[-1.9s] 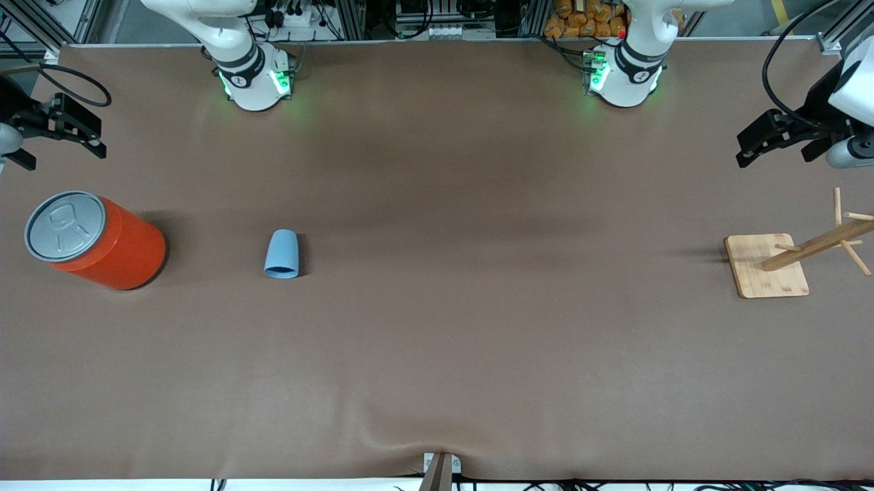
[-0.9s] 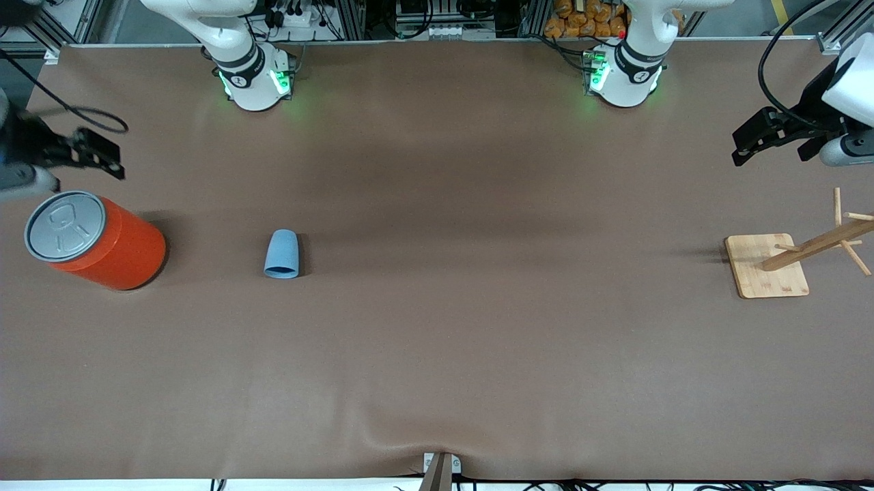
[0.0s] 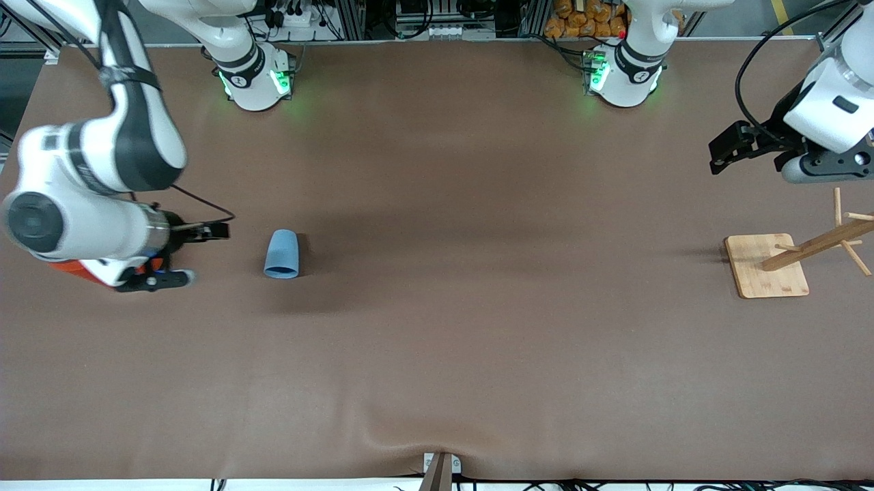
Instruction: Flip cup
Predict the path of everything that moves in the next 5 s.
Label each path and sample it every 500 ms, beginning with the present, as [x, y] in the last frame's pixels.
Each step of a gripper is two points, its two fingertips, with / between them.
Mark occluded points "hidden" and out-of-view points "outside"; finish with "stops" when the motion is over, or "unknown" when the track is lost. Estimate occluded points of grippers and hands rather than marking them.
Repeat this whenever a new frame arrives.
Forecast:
light blue cup: [283, 254] [283, 254] [283, 254] [283, 256] [298, 263] [348, 264] [408, 252] [468, 239] [493, 237] stops
robot's left gripper: [715, 169]/[774, 166] [704, 182]/[762, 179] [704, 193]/[761, 189] [702, 198]/[758, 193] [695, 198]/[751, 194] [686, 200]/[741, 197] [672, 198]/[726, 197] [627, 199]/[678, 202] [597, 201]/[644, 206] [589, 223]/[629, 231] [575, 245]/[605, 256]
robot's right gripper: [179, 238]/[222, 233] [244, 249]/[280, 244] [253, 251]/[289, 246] [265, 257]/[294, 253] [265, 263]/[295, 258] [366, 270]/[395, 251] [465, 263]/[480, 236] [494, 246]/[500, 221] [491, 251]/[495, 227] stops

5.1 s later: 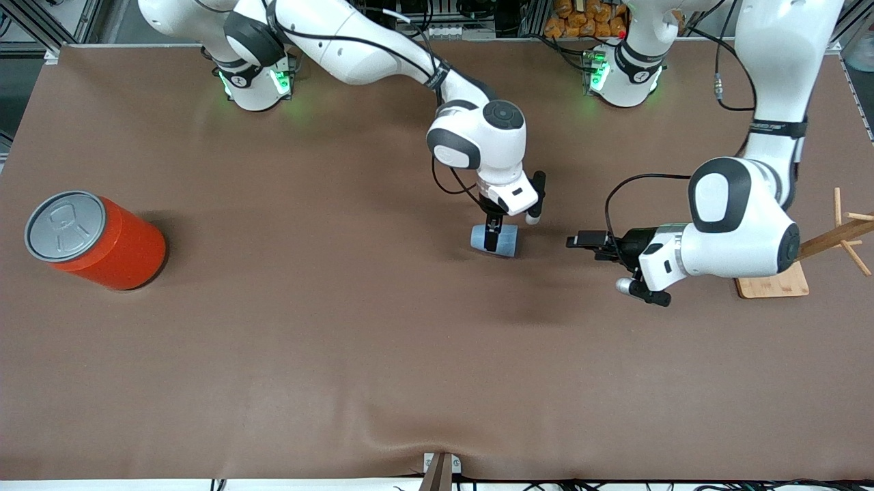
light blue cup: [494, 240] [494, 240] [494, 240] [492, 240] [477, 240] [442, 236] [434, 235] [444, 236] [455, 233] [460, 238] [462, 240]
robot's left gripper: [567, 243]/[594, 254] [547, 241]/[563, 252] [514, 233]/[526, 242] [494, 229]/[501, 234] [481, 232]/[482, 233] [435, 231]/[437, 231] [422, 227]/[424, 227] [432, 226]/[434, 226] [443, 223]/[445, 223] [448, 232]/[451, 232] [436, 229]/[467, 228]
robot's right gripper: [491, 250]/[497, 220] [480, 256]/[491, 224] [317, 330]/[359, 296] [157, 329]/[215, 303] [80, 258]/[140, 258] [66, 197]/[121, 208] [73, 186]/[123, 199] [68, 182]/[115, 193] [56, 183]/[107, 191] [61, 179]/[115, 183] [60, 179]/[114, 183]

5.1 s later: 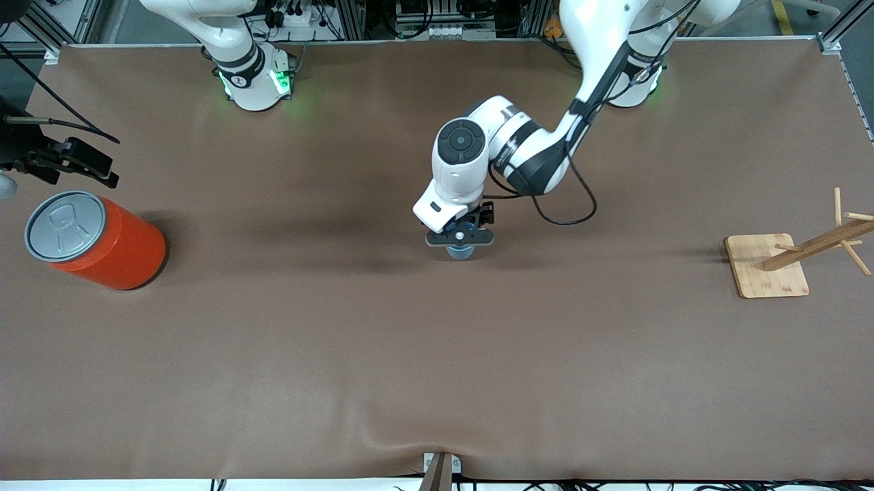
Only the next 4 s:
robot's left gripper: [437, 226]/[475, 225] [496, 231]/[543, 224] [634, 214]/[689, 208] [696, 201]/[755, 196] [695, 176]/[754, 174] [737, 180]/[796, 180] stops

